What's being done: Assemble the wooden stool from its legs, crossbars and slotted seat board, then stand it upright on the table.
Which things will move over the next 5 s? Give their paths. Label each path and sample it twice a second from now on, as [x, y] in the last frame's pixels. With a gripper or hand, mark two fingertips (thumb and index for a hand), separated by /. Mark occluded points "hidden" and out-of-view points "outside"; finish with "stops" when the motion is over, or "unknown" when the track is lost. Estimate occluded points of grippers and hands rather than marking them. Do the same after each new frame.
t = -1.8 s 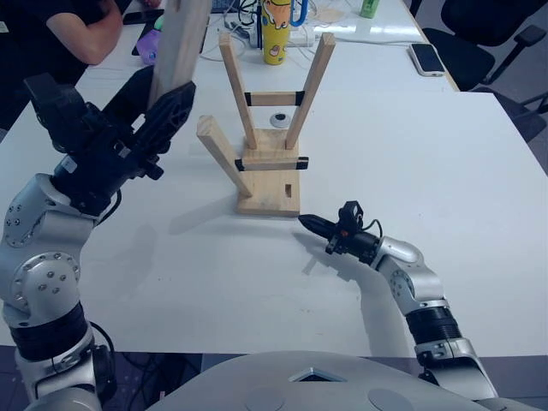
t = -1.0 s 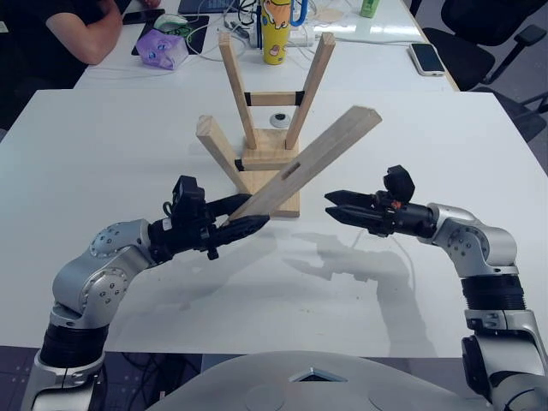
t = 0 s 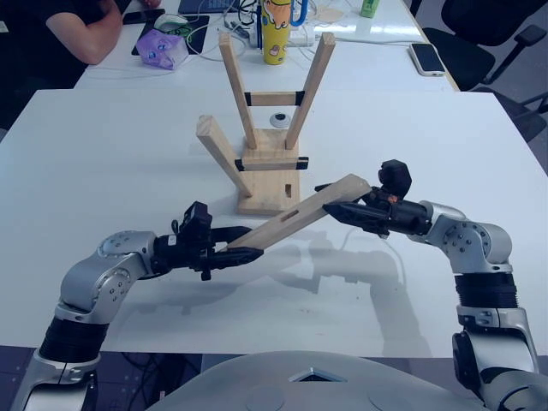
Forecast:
wooden stool leg: [297, 214] [300, 219] [301, 221] [308, 216] [354, 184] [399, 142] [378, 149] [354, 155] [337, 154] [325, 153] [319, 158]
left gripper: [253, 229]/[264, 252] [256, 235]/[267, 256] [257, 236]/[268, 257] [254, 218]/[264, 239] [253, 196]/[269, 223] [264, 188]/[283, 219] [261, 190]/[283, 220] stops
right gripper: [314, 188]/[322, 206] [309, 198]/[316, 215] [310, 201]/[316, 214] [319, 198]/[323, 207] [365, 165]/[367, 174] [409, 123]/[407, 133] [385, 129]/[385, 141] [359, 135]/[358, 149] [337, 135]/[334, 152] [320, 136]/[318, 156] [312, 141]/[309, 163]

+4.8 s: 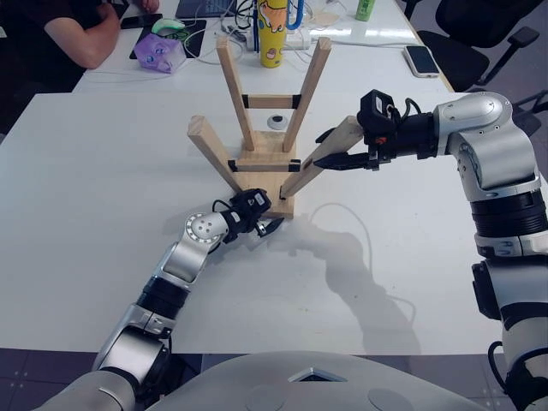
wooden stool leg: [321, 158] [315, 158] [309, 158] [304, 156] [299, 154] [295, 153] [291, 152] [288, 151] [291, 150] [288, 151] [308, 142]
wooden stool with slotted seat: [260, 143] [260, 143] [260, 143] [256, 142] [252, 141] [250, 140] [247, 139] [244, 139] [248, 137] [245, 137] [263, 131]
left gripper: [259, 190]/[284, 218] [259, 190]/[284, 218] [259, 190]/[284, 218] [254, 190]/[282, 216] [250, 180]/[278, 203] [252, 157]/[272, 173] [254, 134]/[266, 144] [122, 2]/[133, 2] [120, 102]/[124, 102] [196, 187]/[202, 189] [225, 177]/[230, 181]
right gripper: [315, 141]/[313, 164] [307, 141]/[304, 162] [300, 140]/[295, 161] [294, 137]/[288, 158] [289, 134]/[283, 155] [284, 133]/[279, 154] [280, 132]/[274, 154] [277, 132]/[271, 153] [283, 151]/[274, 173] [325, 185]/[311, 203] [322, 178]/[302, 188]

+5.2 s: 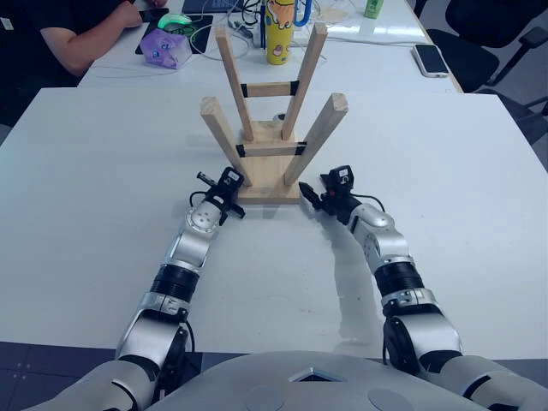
wooden stool leg: [316, 139] [316, 139] [316, 139] [317, 138] [318, 137] [318, 137] [301, 144] [301, 144] [302, 145] [303, 148] [290, 152]
left gripper: [236, 173]/[241, 177] [225, 165]/[231, 169] [180, 108]/[184, 109] [185, 92]/[189, 92] [182, 111]/[186, 111] [213, 194]/[217, 196] [253, 177]/[256, 180] [254, 182]/[258, 184] [255, 184]/[259, 186] [255, 185]/[258, 188] [244, 188]/[247, 190]
right gripper: [320, 176]/[299, 182] [331, 166]/[311, 173] [372, 111]/[363, 114] [367, 81]/[363, 83] [349, 116]/[344, 117] [314, 188]/[311, 190] [292, 196]/[289, 199] [337, 129]/[334, 132] outside [304, 59]/[301, 62] [320, 102]/[317, 105]

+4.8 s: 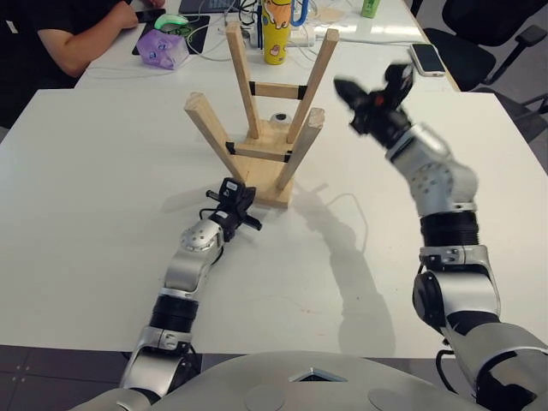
wooden stool leg: [301, 148] [274, 158] [247, 168] [247, 168] [218, 182] [218, 182] [218, 182] [219, 181] [221, 180] [220, 166] [224, 123]
wooden stool with slotted seat: [266, 132] [261, 134] [256, 137] [256, 137] [273, 158] [273, 158] [273, 158] [277, 159] [280, 160] [281, 155] [282, 138]
left gripper: [252, 186]/[255, 188] [232, 191]/[236, 193] [213, 195]/[217, 199] [213, 196]/[217, 199] [212, 193]/[216, 196] [207, 198]/[211, 200] [211, 210]/[216, 212] [214, 207]/[218, 210] [216, 205]/[220, 208] [219, 202]/[222, 204] [216, 182]/[221, 184]
right gripper: [337, 78]/[334, 80] [294, 139]/[292, 142] [252, 200]/[251, 204] [274, 163]/[273, 165] [234, 180]/[233, 183] [291, 224]/[290, 227] [345, 188]/[342, 191] [341, 194]/[338, 197] [337, 200]/[335, 203] [340, 200]/[337, 202] [348, 187]/[346, 190]

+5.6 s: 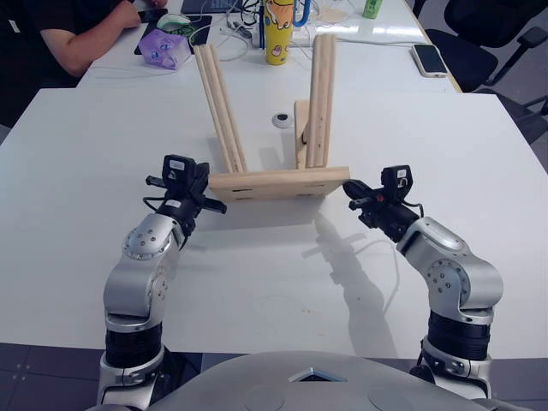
wooden stool leg: [218, 110] [210, 118] [207, 121] [206, 122] [209, 120] [212, 116] [214, 116] [208, 128] [203, 141] [200, 146] [200, 146]
wooden stool with slotted seat: [274, 141] [260, 158] [258, 159] [258, 159] [261, 160] [266, 162] [269, 160] [263, 145] [258, 131] [256, 125] [256, 125]
left gripper: [205, 163]/[209, 164] [186, 141]/[194, 146] [161, 177]/[178, 197] [171, 186]/[190, 216] [189, 181]/[205, 211] [196, 180]/[210, 203] [200, 171]/[210, 189] [187, 135]/[191, 152] [175, 99]/[173, 114] [123, 102]/[121, 110] [141, 178]/[142, 186]
right gripper: [345, 180]/[342, 183] [340, 170]/[335, 174] [344, 185]/[336, 207] [331, 184]/[322, 216] [326, 180]/[316, 210] [332, 181]/[322, 203] [338, 174]/[328, 191] [339, 135]/[332, 156] [341, 95]/[336, 120] [373, 127]/[369, 143] [325, 213]/[327, 222]

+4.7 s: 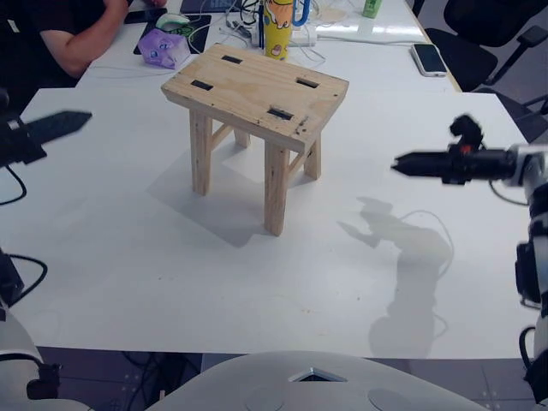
wooden stool leg: [200, 146] [200, 146] [206, 134] [211, 122] [224, 116] [233, 113] stops
wooden stool with slotted seat: [256, 125] [256, 125] [259, 113] [261, 102] [270, 88] [277, 79] stops
left gripper: [91, 113]/[91, 116] [174, 221]/[176, 233] [203, 199]/[205, 207] [232, 177]/[234, 182] [242, 158]/[244, 162] [246, 138]/[248, 142] [225, 131]/[229, 133] [201, 139]/[204, 139] [213, 135]/[216, 135] stops
right gripper: [395, 158]/[390, 167] [278, 249]/[284, 259] [274, 225]/[277, 233] [269, 202]/[270, 206] [282, 179]/[282, 183] [287, 170]/[286, 173] [297, 167]/[295, 169] [329, 154]/[326, 155] [332, 150]/[328, 150] [328, 144]/[325, 145] [326, 141]/[323, 142]
hand on the left: [158, 6]/[164, 3] [157, 6]/[164, 3] [156, 6]/[163, 3] [156, 6]/[163, 3] [156, 6]/[163, 3] [156, 6]/[163, 3] [157, 9]/[163, 4] [163, 14]/[170, 9] [169, 12]/[180, 17] stops

